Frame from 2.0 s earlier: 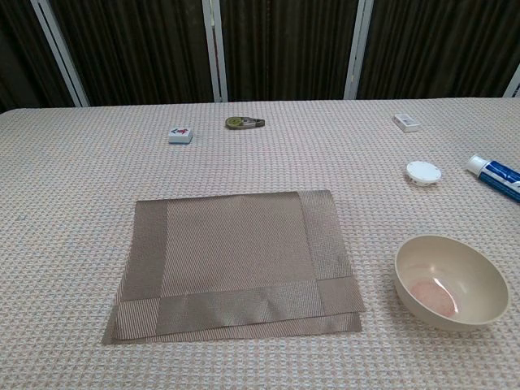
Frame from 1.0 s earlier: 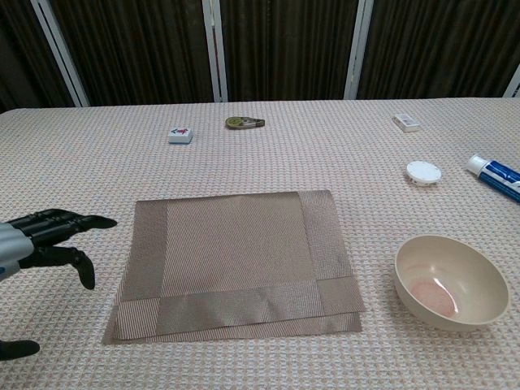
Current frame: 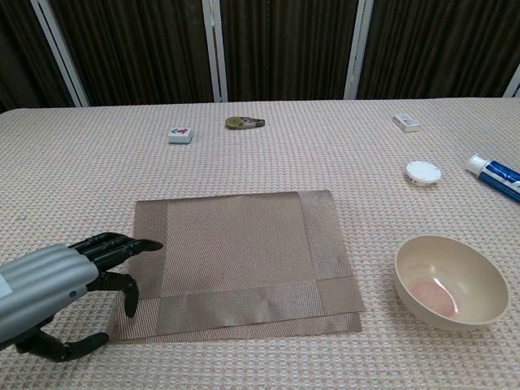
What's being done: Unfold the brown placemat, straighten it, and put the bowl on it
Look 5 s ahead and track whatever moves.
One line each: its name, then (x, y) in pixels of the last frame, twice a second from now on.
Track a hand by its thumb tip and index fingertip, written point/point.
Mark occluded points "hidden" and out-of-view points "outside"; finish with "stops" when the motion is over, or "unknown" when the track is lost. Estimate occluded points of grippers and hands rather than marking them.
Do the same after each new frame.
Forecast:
brown placemat: (236, 265) (236, 265) (236, 266) (239, 262) (230, 248) (232, 218) (236, 237) stops
beige bowl: (451, 283) (451, 283) (451, 283) (451, 283) (451, 283) (451, 283) (451, 283) (451, 283) (451, 283) (452, 282) (450, 258)
left robot hand: (107, 337)/(130, 315) (118, 337)/(136, 323) (124, 330)/(130, 332) (141, 282)/(148, 283) (176, 128)/(182, 124) (136, 111)/(139, 104) (130, 126)/(132, 55) (75, 133)/(86, 45) outside outside outside
right robot hand: outside outside outside outside outside outside outside outside (518, 321)/(476, 233) (501, 326)/(474, 285) (475, 301)/(464, 272)

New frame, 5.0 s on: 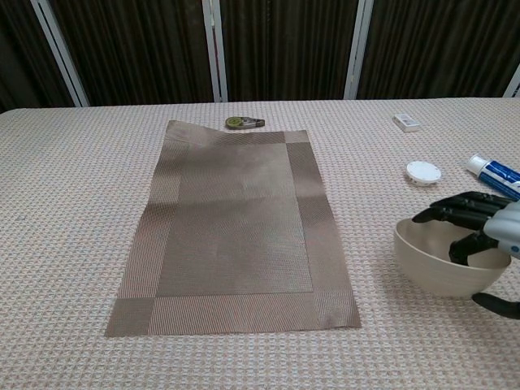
beige bowl: (450, 256) (458, 144) (464, 90) (447, 112) (441, 137) (445, 141) stops
right robot hand: (474, 297)/(463, 267) (471, 180)/(470, 145) (471, 114)/(473, 86) (455, 131)/(453, 108) (450, 151)/(439, 122) (446, 158)/(411, 96) (434, 258)/(356, 190) (366, 328)/(281, 268) (355, 334)/(273, 276) (351, 331)/(270, 271) (339, 316)/(276, 270)

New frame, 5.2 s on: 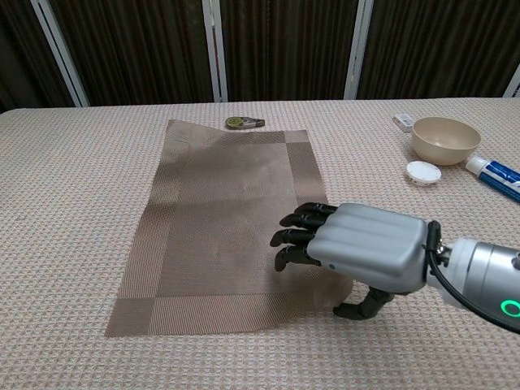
brown placemat: (234, 236) (236, 244) (304, 256) (381, 243) (370, 239) (366, 243) stops
left robot hand: outside outside outside outside outside outside outside (158, 216)/(193, 178) (172, 225)/(202, 193) (183, 219)/(204, 204) (192, 216)/(202, 211)
right robot hand: (335, 310)/(278, 270) (327, 307)/(325, 303) (427, 280)/(423, 272) (510, 206)/(504, 194) (512, 164)/(450, 127) outside outside outside outside outside outside

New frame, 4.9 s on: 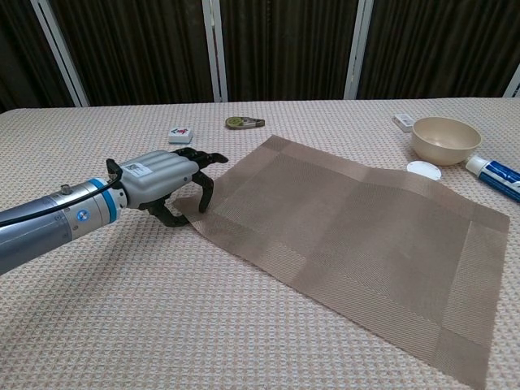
brown placemat: (366, 243) (365, 243) (354, 250) (313, 272) (284, 292) (277, 298) stops
left robot hand: (189, 219)/(201, 211) (193, 212)/(200, 210) (179, 223)/(186, 222) (134, 275)/(141, 274) (101, 327)/(108, 327) (76, 307)/(100, 265) (44, 249)/(95, 137) outside outside outside outside
right robot hand: outside outside outside outside outside outside outside outside (477, 174)/(445, 103) (472, 171)/(447, 125) (459, 166)/(454, 149)

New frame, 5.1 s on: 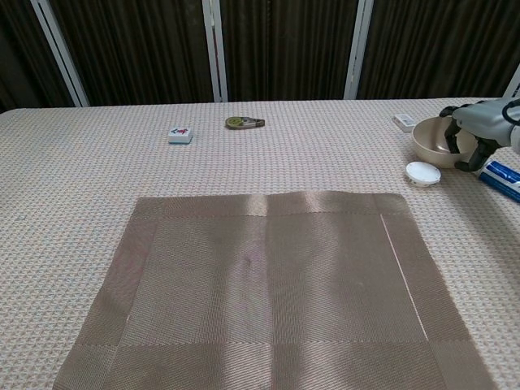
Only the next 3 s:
beige bowl: (444, 142) (435, 117) (354, 154) (274, 234) (268, 245) stops
right robot hand: (456, 165)/(456, 154) (442, 144)/(443, 132) (375, 185)/(373, 171) (308, 264)/(304, 253) (320, 272)/(280, 233) (349, 268)/(255, 187) outside

